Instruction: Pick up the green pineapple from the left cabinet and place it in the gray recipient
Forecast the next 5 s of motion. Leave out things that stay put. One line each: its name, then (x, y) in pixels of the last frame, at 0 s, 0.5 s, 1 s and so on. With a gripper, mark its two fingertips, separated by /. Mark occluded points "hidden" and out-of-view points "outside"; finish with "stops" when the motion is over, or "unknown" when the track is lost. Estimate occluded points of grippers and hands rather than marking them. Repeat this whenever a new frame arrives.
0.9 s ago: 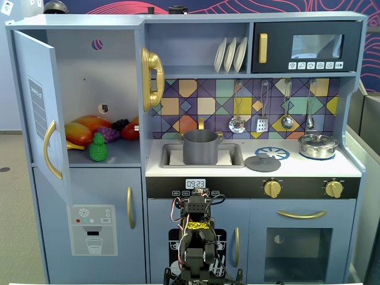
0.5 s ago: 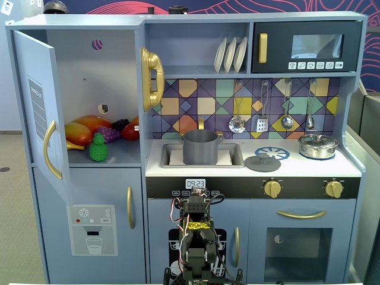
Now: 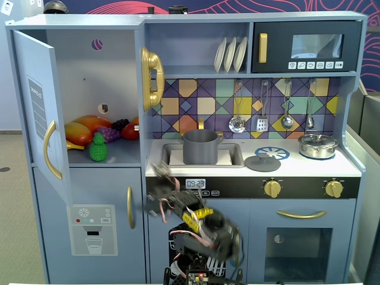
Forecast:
green toy pineapple: (98, 148) (98, 148) (98, 148) (97, 148) (96, 148) (94, 148) (132, 132) (155, 122) hidden hidden hidden
robot gripper: (147, 189)/(151, 186) (93, 163)/(113, 157) (86, 159)/(109, 149) (82, 156)/(107, 146) (82, 153)/(104, 147) (82, 151)/(102, 148) (122, 135)/(141, 131) (161, 126)/(179, 123) (187, 126)/(205, 126) (191, 129)/(210, 129) (190, 130)/(209, 130)

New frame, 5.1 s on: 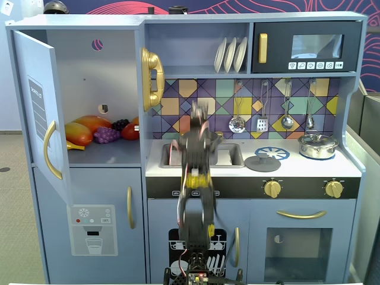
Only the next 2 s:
robot gripper: (190, 131)/(208, 131) (196, 186)/(201, 186) (195, 205)/(199, 205) stops

